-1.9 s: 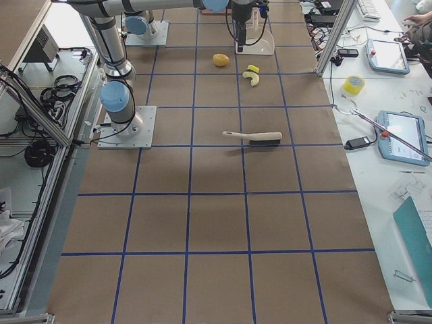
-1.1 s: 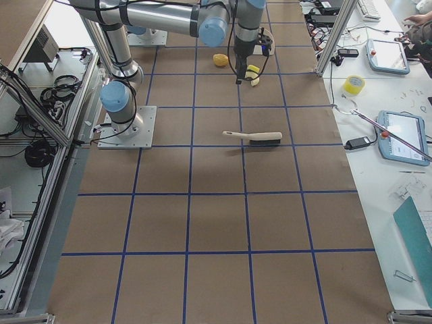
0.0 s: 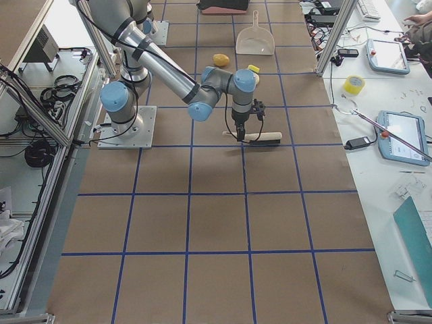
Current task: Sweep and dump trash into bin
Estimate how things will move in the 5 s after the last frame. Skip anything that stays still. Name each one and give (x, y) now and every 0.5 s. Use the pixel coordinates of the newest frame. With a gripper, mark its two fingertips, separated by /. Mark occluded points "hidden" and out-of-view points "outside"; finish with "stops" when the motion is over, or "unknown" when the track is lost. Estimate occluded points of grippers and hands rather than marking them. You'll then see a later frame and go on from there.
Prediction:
beige hand brush: (257, 138) (257, 138) (257, 138) (257, 137) (257, 136) (257, 136) (254, 117) (251, 98) (247, 83) (241, 81) (238, 78)
robot's left gripper: outside/(237, 4) (259, 7)/(246, 11) (265, 16)/(251, 19) (263, 19)/(250, 21) (262, 21)/(250, 22) (258, 22)/(253, 22) stops
robot's right gripper: (237, 126)/(239, 141) (235, 128)/(236, 142) (235, 131)/(236, 141) (235, 132)/(236, 142) (235, 134)/(235, 141) (235, 134)/(236, 139) (237, 114)/(237, 118) (233, 90)/(233, 94) (225, 78)/(224, 81) (218, 74)/(217, 77) (218, 73)/(218, 76)

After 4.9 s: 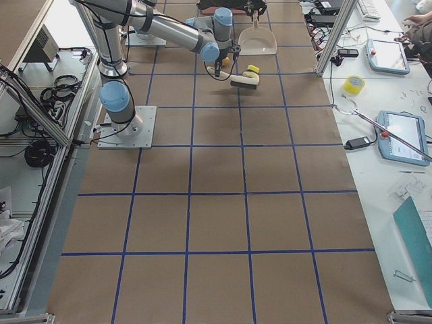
beige hand brush: (237, 79) (240, 75) (242, 72) (245, 64) (247, 57) (249, 51) (248, 49) (247, 46) (243, 48) (231, 59) (226, 59)
beige dustpan: (257, 40) (257, 40) (257, 40) (257, 40) (257, 40) (257, 40) (257, 40) (257, 40) (254, 39) (242, 38) (229, 40)
yellow-green sponge: (253, 69) (254, 67) (255, 65) (256, 58) (257, 51) (259, 46) (259, 43) (260, 40) (258, 38) (246, 37) (234, 39)
pale curved peel piece: (252, 77) hidden hidden hidden hidden hidden hidden hidden hidden (242, 44) (229, 46)
robot's left gripper: (257, 22)/(252, 22) (257, 22)/(252, 22) (257, 23)/(252, 23) (257, 23)/(252, 23) (257, 23)/(252, 23) (257, 22)/(252, 23) (257, 22)/(252, 23) (257, 21)/(252, 22) (256, 20)/(251, 21) (240, 20)/(235, 20) (227, 22)/(222, 22)
robot's right gripper: (218, 73)/(217, 76) (221, 72)/(220, 76) (225, 65)/(224, 69) (225, 61)/(224, 64) (229, 54)/(228, 58) (231, 46)/(231, 49) (231, 39)/(230, 43) (230, 35)/(230, 39) (225, 42)/(224, 45) (210, 53)/(209, 55) (203, 53)/(202, 56)

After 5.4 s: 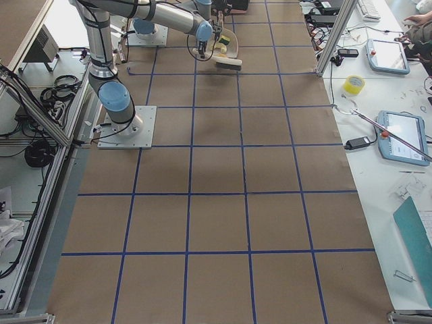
beige hand brush: (221, 60) (219, 54) (217, 49) (214, 44) (215, 45) (219, 49) (231, 60) (250, 80) (258, 98) (263, 116) (266, 130)
beige dustpan: (219, 42) (218, 42) (218, 41) (218, 41) (218, 41) (220, 41) (224, 30) (231, 8) hidden hidden hidden
orange potato-like lump: (221, 59) (223, 53) (226, 47) (228, 46) (228, 45) (228, 45) (232, 34) (240, 9) hidden hidden hidden
pale curved peel piece: (219, 47) hidden hidden hidden hidden hidden (224, 32) (231, 10) hidden hidden hidden
robot's left gripper: (223, 22)/(218, 22) (222, 23)/(217, 23) (222, 22)/(217, 22) (223, 22)/(218, 22) (223, 22)/(218, 22) (223, 22)/(218, 22) (229, 14)/(224, 15) outside outside outside outside
robot's right gripper: (203, 55)/(202, 58) (204, 51)/(202, 54) (201, 41)/(199, 45) (197, 35)/(196, 38) (196, 35)/(194, 39) (202, 45)/(202, 48) (212, 55)/(212, 58) (228, 71)/(228, 74) (242, 103)/(242, 107) (244, 123)/(244, 127) (241, 131)/(241, 135)

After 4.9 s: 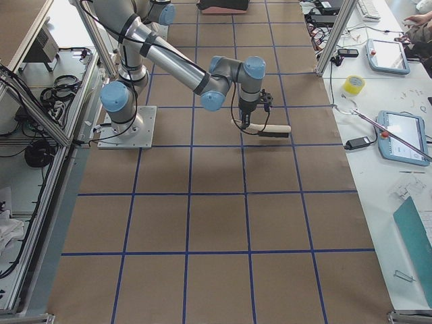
beige hand brush: (267, 129) (264, 132) (261, 136) (259, 138) stops
beige dustpan: hidden hidden hidden hidden hidden (263, 10) (258, 24) (256, 34) (258, 37) stops
robot's left gripper: outside outside outside outside outside outside (256, 16)/(251, 16) (257, 19)/(252, 19) (258, 21)/(253, 21) (259, 22)/(251, 22) (263, 12)/(250, 14)
robot's right gripper: (242, 129)/(243, 133) (239, 132)/(239, 137) (238, 132)/(238, 136) (237, 133)/(237, 137) (237, 132)/(237, 138) (240, 128)/(241, 138) (245, 112)/(245, 123) (243, 87)/(244, 97) (235, 63)/(236, 73) (231, 49)/(232, 59) (232, 47)/(233, 59)

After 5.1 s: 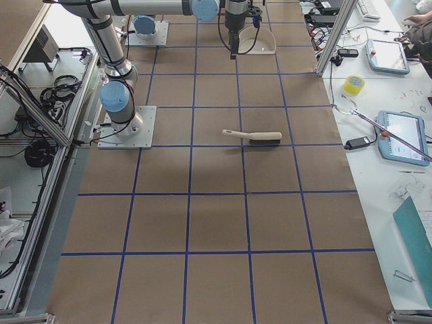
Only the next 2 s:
robot's left gripper: (262, 7)/(249, 10) outside outside outside outside

